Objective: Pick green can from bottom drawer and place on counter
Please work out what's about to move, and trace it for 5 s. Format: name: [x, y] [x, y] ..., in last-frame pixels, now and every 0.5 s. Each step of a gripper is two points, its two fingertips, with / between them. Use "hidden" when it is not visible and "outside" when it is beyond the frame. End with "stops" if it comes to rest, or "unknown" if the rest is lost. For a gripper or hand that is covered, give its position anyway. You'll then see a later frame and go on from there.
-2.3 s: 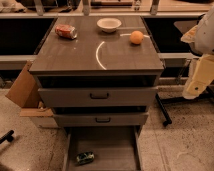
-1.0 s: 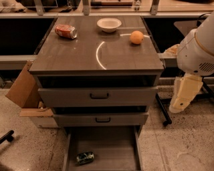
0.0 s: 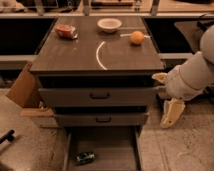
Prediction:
white gripper with yellow fingers: [152, 77]/[163, 127] [146, 85]/[158, 131] [143, 90]/[154, 135] [138, 98]/[148, 141] [130, 107]/[141, 148] [125, 114]/[135, 154] [121, 122]/[129, 159] [119, 125]/[127, 161] [116, 128]/[125, 163] [112, 132]/[120, 166] [108, 137]/[114, 169]

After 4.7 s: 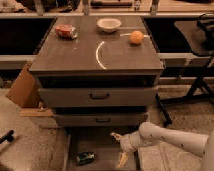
white gripper with yellow fingers: [111, 134]/[118, 167] [106, 139]/[112, 170] [104, 140]/[109, 170] [101, 140]/[107, 170] [96, 139]/[102, 169] [95, 139]/[101, 169] [94, 139]/[99, 168] [90, 140]/[95, 169] [86, 141]/[91, 169] [85, 144]/[88, 167] [84, 147]/[86, 165]

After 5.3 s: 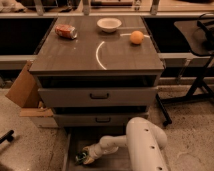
green can: [83, 157] [87, 155] [91, 152] [96, 150] [101, 148] [102, 147] [106, 143] [111, 137] [116, 133] [120, 131] [122, 130]
white gripper with yellow fingers: [83, 149]/[84, 163] [86, 147]/[88, 161] [90, 146]/[92, 159] [95, 143]/[98, 157] [100, 141]/[103, 155] [100, 140]/[104, 154] [104, 136]/[108, 150] [109, 130]/[114, 145] [114, 126]/[119, 141] [117, 123]/[123, 138] [119, 122]/[125, 137]

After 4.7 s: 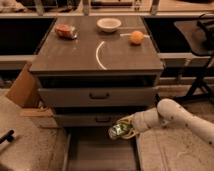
green can: [120, 131] [126, 128] [137, 123] [134, 117] [135, 107] [137, 98] [135, 92] [129, 81] [120, 69] [115, 65] [108, 58]
white gripper with yellow fingers: [117, 123]/[123, 138] [122, 120]/[129, 136] [133, 114]/[139, 132] [130, 108]/[137, 126] [131, 97]/[137, 117] [133, 88]/[139, 108] [131, 82]/[136, 103] [125, 70]/[130, 92] [116, 59]/[121, 80] [112, 54]/[116, 75] [106, 47]/[110, 68]

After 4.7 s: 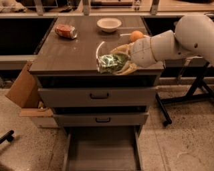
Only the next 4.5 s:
green can: [113, 63] [106, 55] [99, 47] [96, 45] [92, 44] [90, 42] [89, 40] [88, 39] [90, 42] [92, 44]
white gripper with yellow fingers: [110, 52]/[114, 74] [104, 45]/[108, 66] [98, 37]/[102, 58] [96, 36]/[97, 55] [93, 35]/[93, 53] [90, 35]/[89, 51] [89, 36]/[87, 48] [87, 36]/[85, 46] [86, 38]/[83, 48] [85, 40]/[82, 50]

